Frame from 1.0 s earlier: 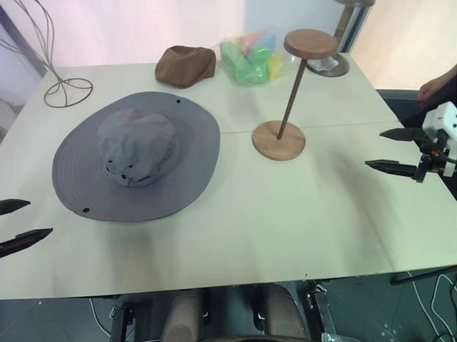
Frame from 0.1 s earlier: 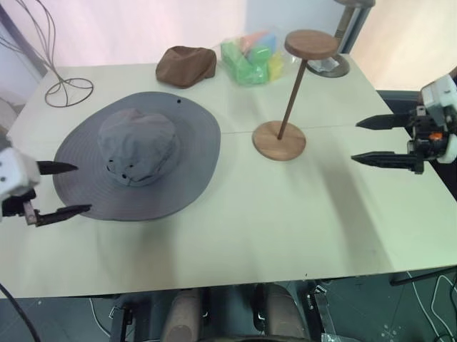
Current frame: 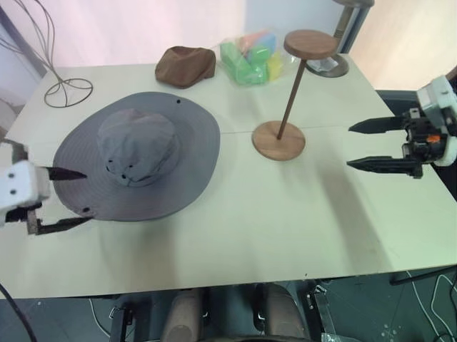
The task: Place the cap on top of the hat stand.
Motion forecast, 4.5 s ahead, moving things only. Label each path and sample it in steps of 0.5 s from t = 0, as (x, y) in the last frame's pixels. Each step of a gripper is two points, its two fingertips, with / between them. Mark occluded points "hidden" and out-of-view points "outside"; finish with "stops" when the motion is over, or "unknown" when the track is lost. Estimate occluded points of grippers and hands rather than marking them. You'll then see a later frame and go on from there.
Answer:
gray wide-brimmed hat: (137, 155) (137, 155) (142, 152) (145, 134) (159, 44) (241, 64) (323, 84) (323, 100) (319, 100) (320, 96)
left gripper: (88, 176)/(94, 217) (119, 202)/(116, 241) (139, 171)/(134, 209) (142, 170)/(139, 176) (163, 50)/(161, 55) (213, 81)/(211, 85) (263, 112)/(261, 115) (259, 119)/(257, 122) (255, 114)/(249, 122) (243, 105)/(226, 122)
right gripper: (348, 130)/(346, 163) (336, 148)/(343, 187) (334, 139)/(340, 180) (346, 120)/(346, 160) (391, 84)/(373, 123) outside outside outside outside outside

